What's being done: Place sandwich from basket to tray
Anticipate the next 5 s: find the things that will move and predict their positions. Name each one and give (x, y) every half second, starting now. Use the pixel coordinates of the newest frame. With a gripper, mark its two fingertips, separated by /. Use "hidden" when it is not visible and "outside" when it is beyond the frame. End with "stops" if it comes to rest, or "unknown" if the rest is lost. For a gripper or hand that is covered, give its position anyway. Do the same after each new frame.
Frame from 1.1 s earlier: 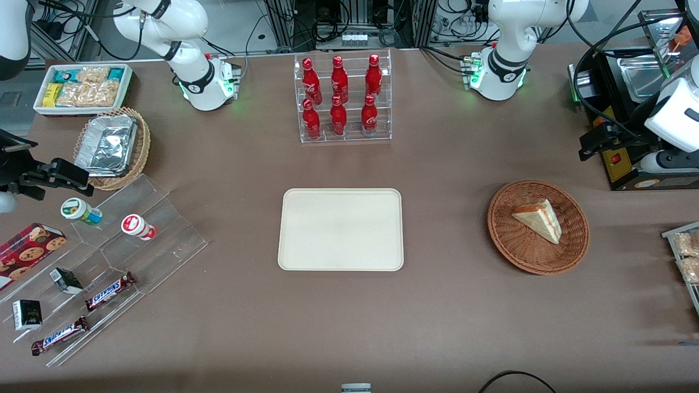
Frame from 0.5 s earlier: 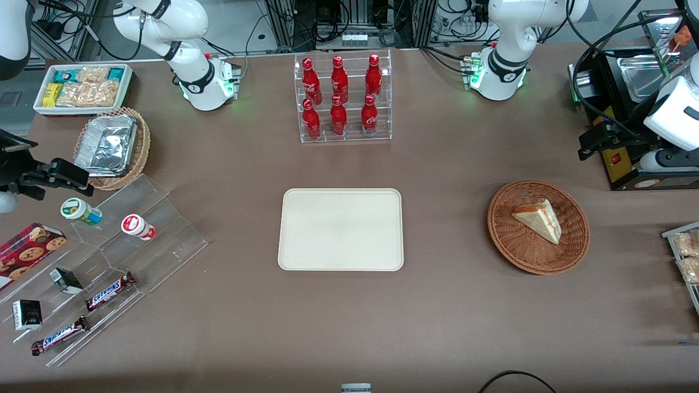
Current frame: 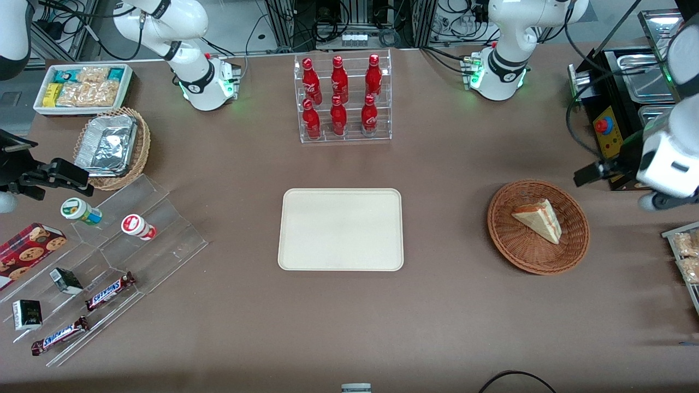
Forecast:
triangular sandwich: (540, 221) (540, 221) (540, 221) (540, 221) (540, 221) (541, 219) (525, 223) (484, 227) (435, 228) (387, 228) (382, 229)
gripper: (578, 181)/(618, 170) (565, 210)/(594, 190) (551, 225)/(569, 201) (543, 225)/(558, 202) (532, 228)/(546, 206) (534, 221)/(541, 211) (529, 221)/(536, 213) (469, 218)/(476, 215) (415, 223)/(421, 222) (385, 218)/(392, 218) (382, 217)/(390, 217)

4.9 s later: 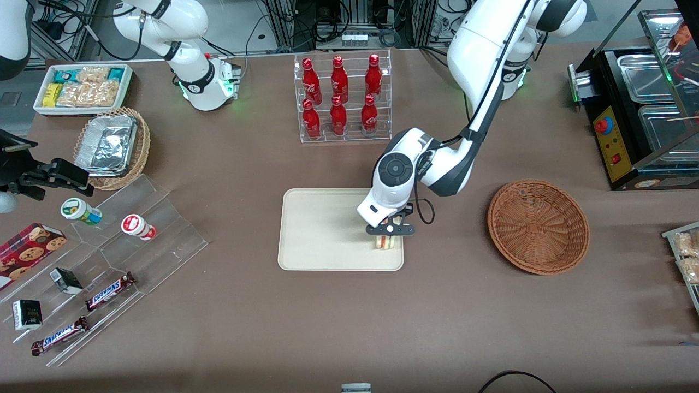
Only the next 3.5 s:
gripper: (382, 217)/(390, 217) (375, 223)/(384, 223) (367, 224)/(386, 224) (388, 216)/(421, 215) (462, 218)/(499, 211) (549, 195)/(589, 188) (577, 168)/(620, 161) (577, 164)/(621, 157)

